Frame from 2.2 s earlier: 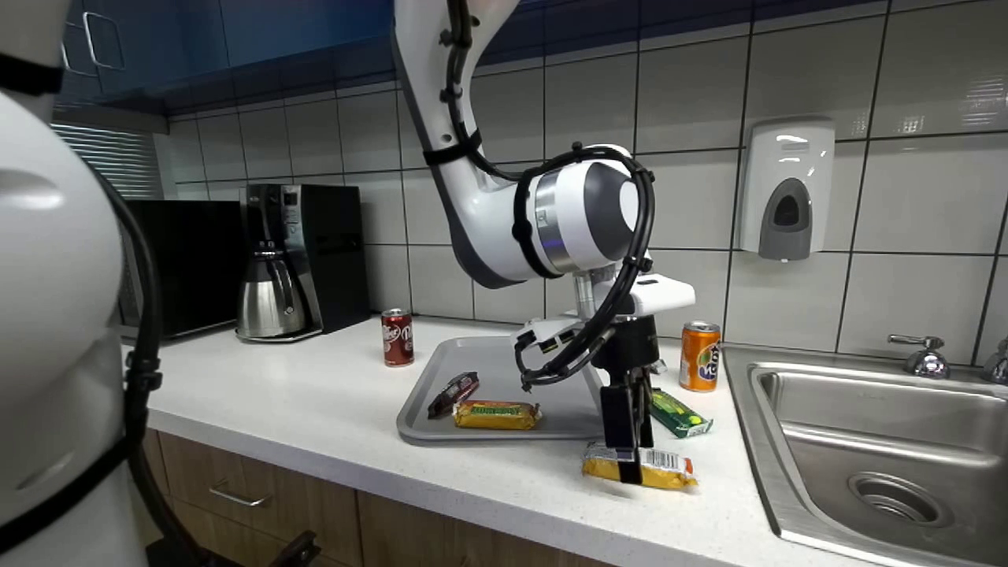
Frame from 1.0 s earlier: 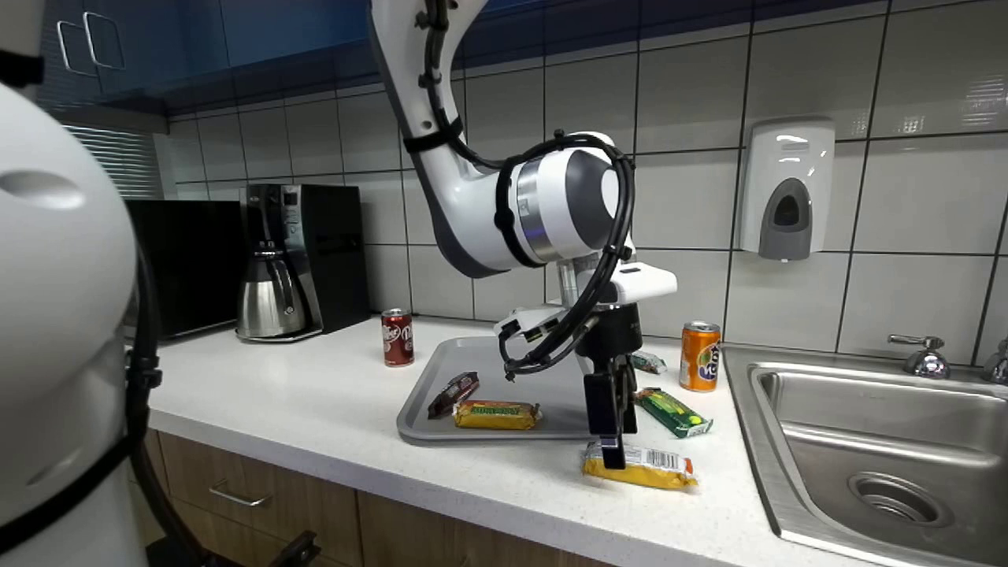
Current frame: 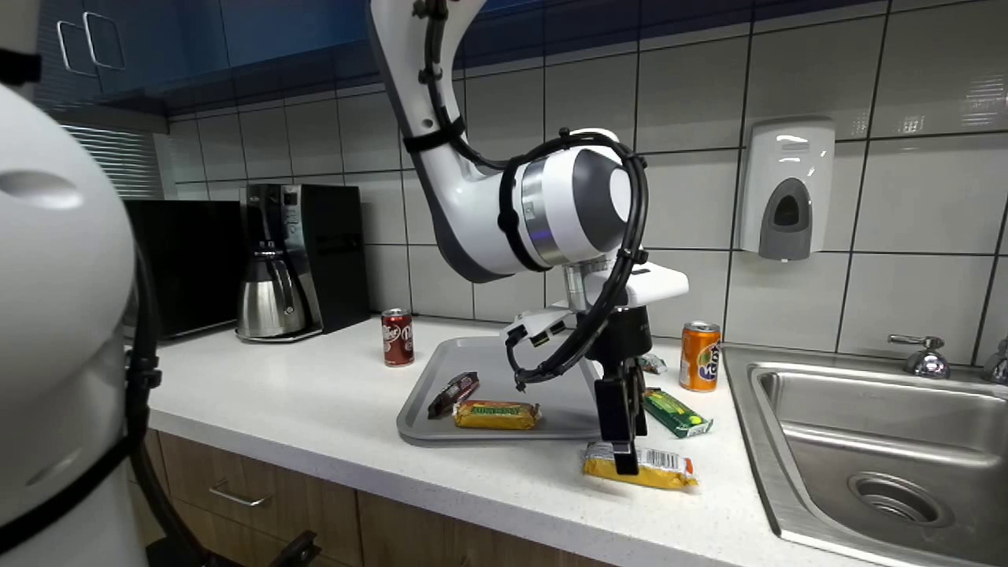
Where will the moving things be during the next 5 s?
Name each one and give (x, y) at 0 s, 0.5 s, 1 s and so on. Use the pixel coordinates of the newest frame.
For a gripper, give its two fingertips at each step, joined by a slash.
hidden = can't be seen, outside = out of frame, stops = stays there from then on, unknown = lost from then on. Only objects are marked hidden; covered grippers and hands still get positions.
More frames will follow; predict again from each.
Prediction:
yellow snack bar with white barcode label: (639, 466) (638, 468) (638, 463) (633, 446) (612, 411) (589, 388) (570, 373) (565, 386) stops
gripper: (631, 473)/(635, 437) (635, 477)/(638, 452) (636, 475)/(637, 458) (632, 453)/(632, 436) (608, 417)/(608, 402) (587, 391)/(587, 377) (570, 375)/(569, 363) (563, 390)/(562, 380) (564, 398)/(562, 384) (565, 391)/(562, 368) (577, 377)/(574, 353)

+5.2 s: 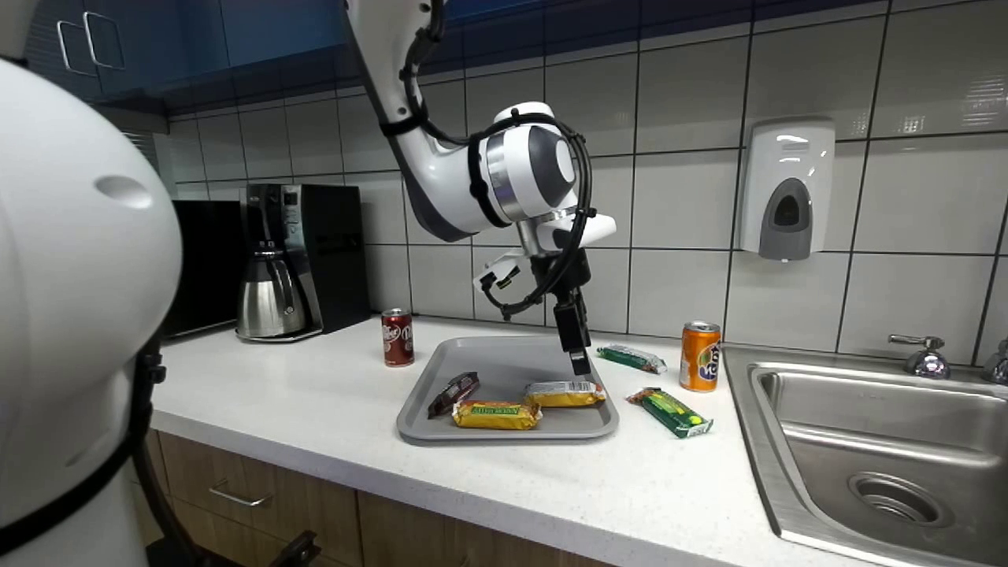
gripper: (584, 373)/(582, 348) (609, 376)/(611, 349) (616, 385)/(627, 356) (630, 395)/(647, 366) (641, 402)/(662, 374) (656, 405)/(684, 378) (676, 417)/(707, 390) (675, 419)/(708, 392) (661, 420)/(693, 394) (655, 422)/(686, 397) (664, 425)/(679, 411)

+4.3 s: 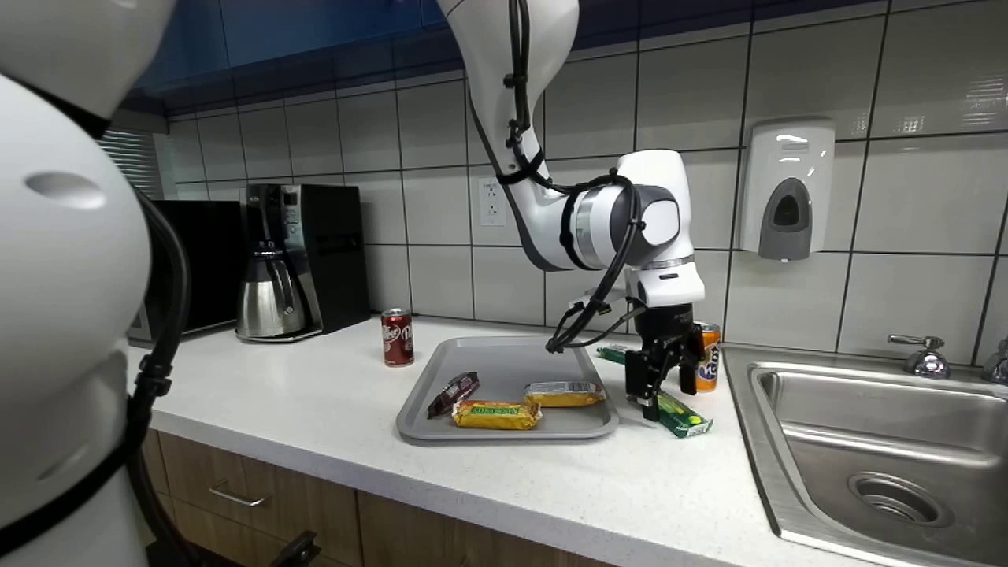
green granola bar: (671, 411) (672, 413) (671, 411) (668, 387) (643, 374) (614, 364) (579, 360) (544, 356) (538, 363) (535, 370) (532, 375)
gripper: (655, 421)/(686, 395) (661, 426)/(681, 408) (665, 423)/(679, 411) (664, 402)/(678, 389) (640, 383)/(651, 371) (615, 375)/(624, 364) (584, 366)/(589, 356) (547, 366)/(550, 356) (538, 383)/(540, 373) (535, 386)/(538, 370) (538, 363)/(541, 342)

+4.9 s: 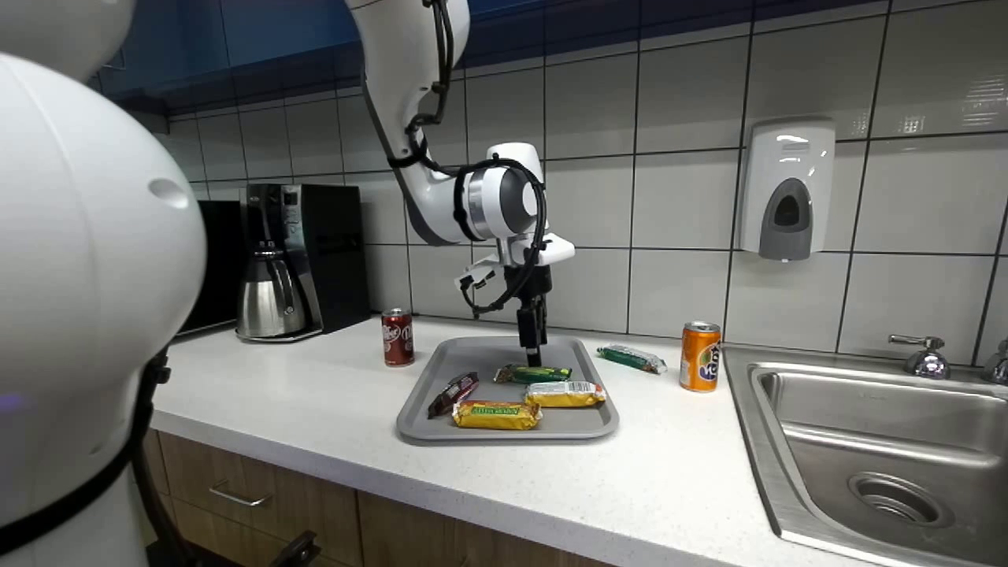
gripper: (537, 366)/(540, 346) (563, 347)/(566, 326) (597, 340)/(602, 318) (605, 347)/(614, 326) (611, 346)/(622, 327) (622, 351)/(633, 331) (628, 361)/(640, 342) (629, 369)/(642, 351) (632, 367)/(640, 355) stops

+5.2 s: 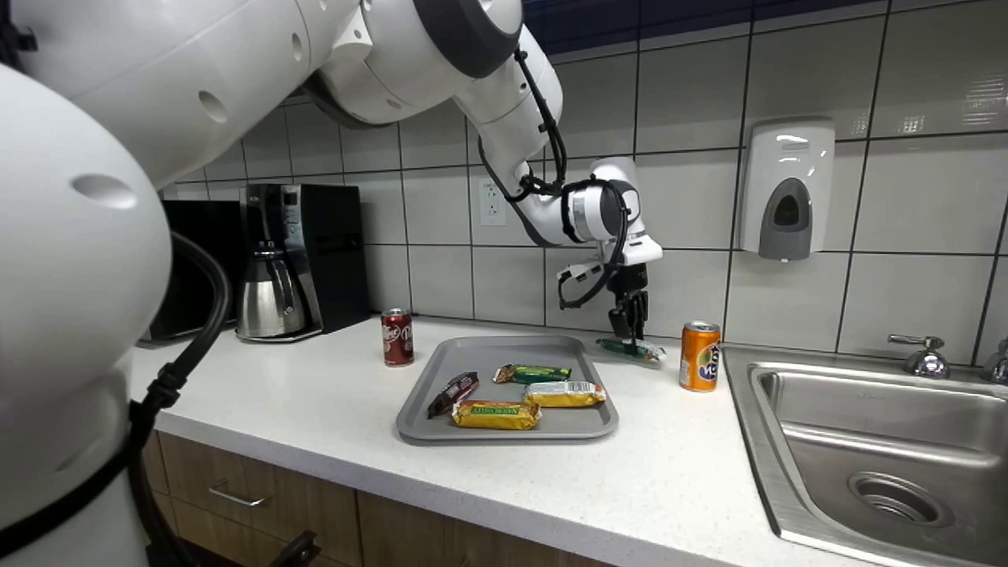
teal and white snack bar: (632, 350) (612, 334) (578, 332) (549, 338) (527, 350) (523, 356) stops
gripper: (634, 356)/(639, 348) (613, 340)/(619, 333) (580, 337)/(584, 330) (552, 343)/(555, 336) (530, 355)/(533, 348) (524, 360)/(528, 348) (520, 344)/(523, 328) (518, 334)/(514, 318) (507, 340)/(495, 323) (480, 353)/(463, 334) (450, 356)/(427, 335)

